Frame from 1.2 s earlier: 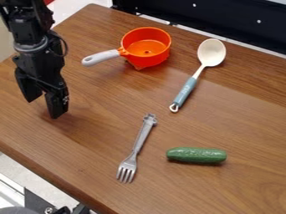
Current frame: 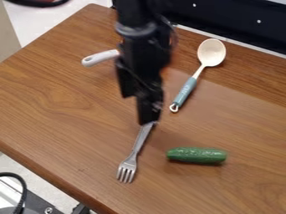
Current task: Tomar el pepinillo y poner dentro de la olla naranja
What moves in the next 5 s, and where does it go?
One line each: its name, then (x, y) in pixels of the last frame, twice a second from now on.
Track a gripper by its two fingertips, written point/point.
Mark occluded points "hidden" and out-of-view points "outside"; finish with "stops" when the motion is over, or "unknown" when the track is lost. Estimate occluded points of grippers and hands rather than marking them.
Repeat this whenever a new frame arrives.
green cucumber: (197, 155) (197, 155) (197, 155) (196, 154) (196, 155) (195, 156) (195, 156) (199, 150) (200, 147) (181, 115) (139, 59)
black robot gripper: (129, 96)/(147, 123) (148, 110)/(164, 138) (167, 124)/(182, 153) (173, 129)/(188, 160) (171, 128)/(183, 161) (173, 129)/(178, 163) (178, 134)/(180, 168) (178, 141)/(179, 163) (176, 146)/(176, 161) (155, 118)/(158, 130) (114, 70)/(122, 78)

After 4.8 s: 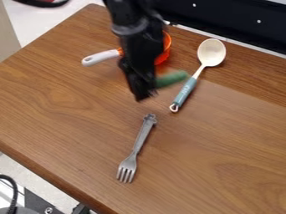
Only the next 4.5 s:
green cucumber: (164, 81) (116, 37) (121, 35) (137, 35) (139, 35) (132, 37) (137, 43) (141, 47) stops
black robot gripper: (136, 89)/(142, 99) (94, 50)/(105, 56) (105, 46)/(117, 50) (124, 45)/(136, 49) (126, 46)/(137, 50) (116, 46)/(130, 50) (114, 45)/(137, 52) (111, 44)/(139, 54) (104, 43)/(130, 55) (81, 50)/(104, 63)

